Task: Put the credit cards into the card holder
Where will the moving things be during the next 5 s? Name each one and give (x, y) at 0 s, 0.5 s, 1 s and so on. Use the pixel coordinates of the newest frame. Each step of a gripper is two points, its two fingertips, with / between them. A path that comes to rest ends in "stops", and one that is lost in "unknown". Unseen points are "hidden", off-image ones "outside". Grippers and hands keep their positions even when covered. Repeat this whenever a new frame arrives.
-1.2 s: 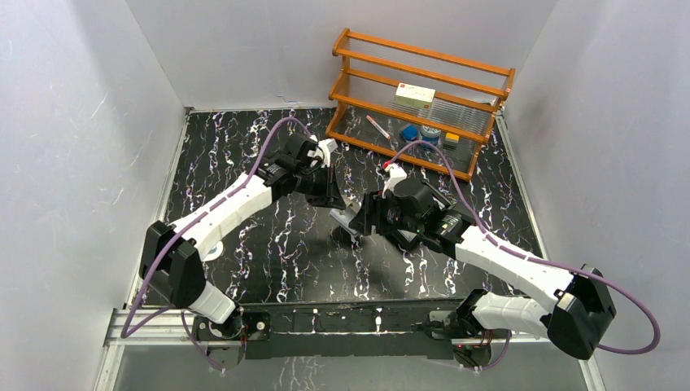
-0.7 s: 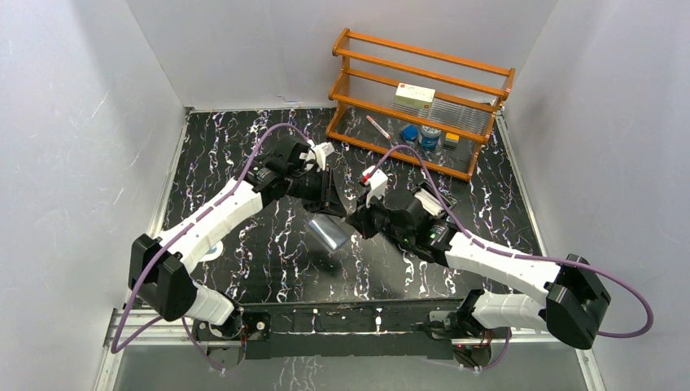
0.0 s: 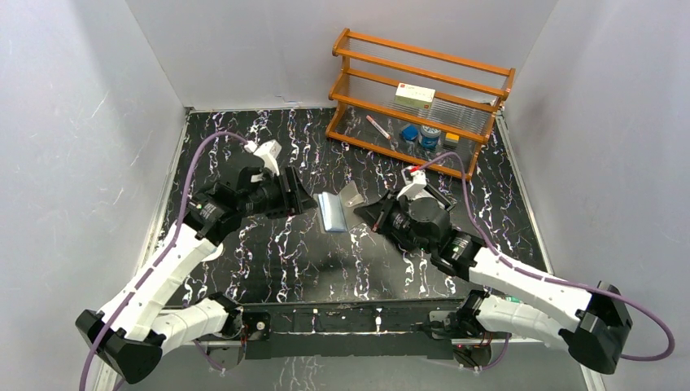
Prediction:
grey card holder with blue sleeves: (341, 207) (344, 205) (345, 204) (346, 203) (346, 202) (346, 202) (346, 202) (345, 202) (345, 203) (346, 204) (337, 224)
robot's left gripper: (299, 207)/(316, 203) (314, 207)/(328, 203) (322, 203)/(328, 201) (326, 201)/(331, 200) (326, 199)/(330, 198) (325, 199)/(331, 197) (327, 201)/(331, 200) (328, 198)/(330, 198) (331, 198)/(332, 198) (330, 201)/(331, 201) (318, 221)/(319, 221)
robot's right gripper: (356, 209)/(356, 209) (359, 207)/(359, 207) (359, 206)/(359, 206) (359, 206)/(359, 206) (360, 205)/(360, 205) (359, 206)/(359, 206) (359, 206)/(359, 206) (359, 205)/(359, 205) (358, 205)/(358, 205) (353, 211)/(357, 212) (343, 227)/(353, 228)

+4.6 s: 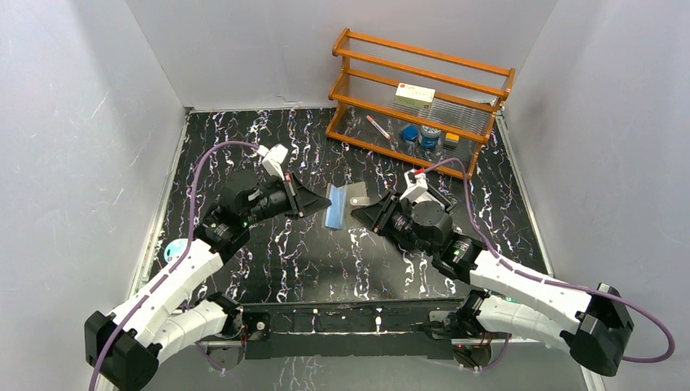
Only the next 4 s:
grey card holder with blue sleeves: (346, 204) (335, 228) (335, 243) (336, 257) (338, 265) (335, 261) (335, 264) (339, 264) (344, 263)
robot's left gripper: (330, 201)/(331, 201) (318, 221)/(320, 220) (318, 229)/(320, 229) (323, 248)/(324, 248) (322, 254)/(323, 254) (320, 248)/(321, 248) (318, 252)/(319, 252) (305, 265)/(310, 263) (313, 236)/(320, 233)
robot's right gripper: (353, 211)/(357, 211) (344, 226)/(353, 227) (321, 230)/(330, 231) (337, 238)/(339, 239) (356, 263)/(359, 263) (333, 240)/(337, 240) (341, 260)/(344, 260) stops

